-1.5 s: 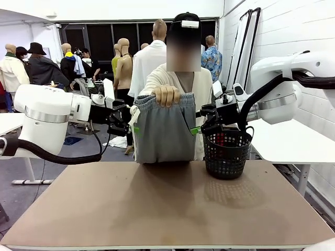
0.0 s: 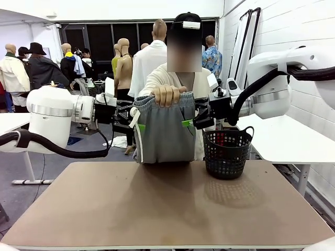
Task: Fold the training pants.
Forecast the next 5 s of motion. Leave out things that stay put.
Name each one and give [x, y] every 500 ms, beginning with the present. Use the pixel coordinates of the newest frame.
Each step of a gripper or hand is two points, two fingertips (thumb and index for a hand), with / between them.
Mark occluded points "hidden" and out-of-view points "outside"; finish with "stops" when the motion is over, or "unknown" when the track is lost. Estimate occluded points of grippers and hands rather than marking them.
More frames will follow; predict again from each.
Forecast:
hand on the left: [186, 89]/[175, 104] [184, 87]/[175, 101] [182, 85]/[174, 98] [183, 84]/[175, 97] [184, 84]/[175, 96] [184, 85]/[175, 97] [185, 87]/[175, 99] [185, 87]/[174, 100] [175, 84]/[166, 84] outside outside
robot's left gripper: [145, 127]/[145, 111] [149, 127]/[150, 112] [150, 125]/[152, 110] [152, 121]/[153, 107] [155, 114]/[156, 107] [154, 112]/[154, 110] [154, 115]/[154, 114] stops
robot's right gripper: [181, 110]/[181, 123] [178, 110]/[179, 122] [176, 108]/[177, 119] [174, 107]/[176, 118] [172, 110]/[173, 116] [172, 112]/[172, 113] [172, 115]/[172, 115] stops

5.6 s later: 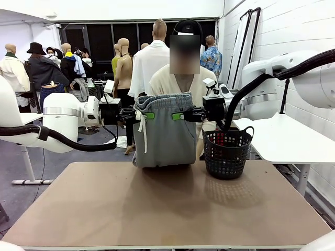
gray training pants: [165, 131] [165, 131] [165, 130] [165, 132] [166, 133] [165, 135] [165, 138] [165, 140] stops
hand on the right: [190, 158]/[191, 165] [189, 157]/[188, 164] [188, 155]/[188, 162] [186, 137]/[183, 143] [187, 123]/[184, 129] outside outside outside outside outside outside

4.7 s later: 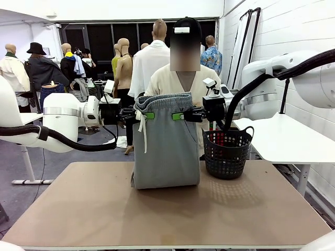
gray training pants: [166, 141] [166, 141] [166, 143] [166, 144] [166, 146] stops
hand on the left: outside outside [146, 95]/[150, 95] [140, 94]/[142, 96] [139, 94]/[140, 96] [138, 95]/[140, 96] [161, 88]/[158, 93] [176, 90]/[170, 100] [178, 91]/[170, 106] [181, 91]/[170, 106] [183, 91]/[169, 105]
hand on the right: outside outside [188, 95]/[184, 93] [186, 93]/[183, 92] [183, 93]/[182, 96] [181, 94]/[181, 102] [181, 94]/[182, 102] [180, 95]/[180, 99] [180, 94]/[180, 100] [190, 108]/[190, 115] [201, 126]/[203, 133]

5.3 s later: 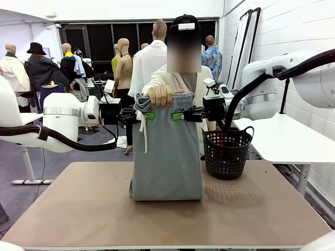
hand on the left: [184, 92]/[169, 105] [178, 95]/[169, 105] [175, 96]/[170, 105] [175, 96]/[170, 104] [175, 95]/[170, 104] [175, 95]/[170, 103] [173, 95]/[170, 104] [170, 96]/[166, 104] [167, 97]/[164, 105] stops
robot's left gripper: [154, 115]/[154, 115] [154, 115]/[154, 115] [154, 115]/[154, 115] [154, 117]/[155, 114] [152, 120]/[154, 113] [148, 123]/[151, 113] [147, 123]/[150, 113] [143, 124]/[146, 114] [139, 125]/[142, 114] [134, 126]/[137, 115] [131, 126]/[133, 115]
robot's right gripper: [173, 116]/[173, 117] [173, 116]/[173, 117] [173, 116]/[173, 117] [172, 116]/[173, 118] [174, 114]/[176, 119] [175, 114]/[178, 119] [175, 113]/[178, 119] [178, 113]/[180, 119] [179, 113]/[182, 118] stops

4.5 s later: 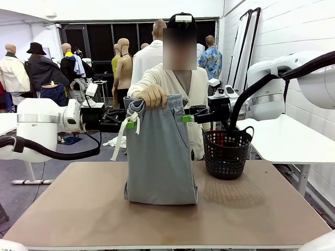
hand on the left: [167, 98]/[164, 107] [168, 98]/[165, 107] [168, 99]/[165, 107] [169, 99]/[165, 108] [170, 98]/[166, 107] [171, 97]/[167, 106] [172, 97]/[168, 105] [172, 97]/[168, 105] [173, 97]/[168, 105] stops
robot's left gripper: [134, 126]/[137, 115] [131, 126]/[133, 115] [125, 126]/[126, 116] [121, 125]/[122, 116] [125, 124]/[125, 115] [130, 124]/[131, 116] [132, 126]/[134, 118] [134, 125]/[136, 116] [140, 124]/[142, 115] [142, 124]/[145, 115] [147, 125]/[150, 116]
robot's right gripper: [180, 113]/[182, 119] [181, 113]/[183, 119] [183, 113]/[185, 119] [183, 114]/[185, 119] [183, 115]/[185, 120] [183, 115]/[185, 120] [182, 116]/[185, 121] [182, 115]/[185, 120] [181, 116]/[184, 121] [177, 118]/[179, 123] [174, 116]/[176, 121]

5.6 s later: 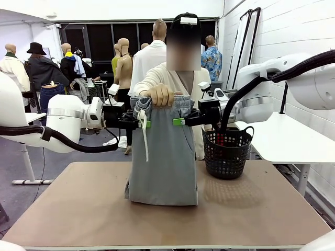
hand on the left: [182, 94]/[170, 106] [182, 92]/[175, 96] [181, 91]/[174, 96] [180, 91]/[173, 97] [180, 91]/[172, 97] [180, 91]/[172, 96] [182, 86]/[175, 88] [185, 76]/[182, 72] outside outside outside
robot's left gripper: [151, 125]/[154, 116] [154, 124]/[157, 116] [157, 120]/[157, 116] [157, 117]/[157, 116] [157, 120]/[157, 119] stops
robot's right gripper: [171, 117]/[173, 122] [170, 117]/[171, 123] [168, 116]/[169, 119] [167, 117]/[167, 118] [168, 120]/[168, 120] stops

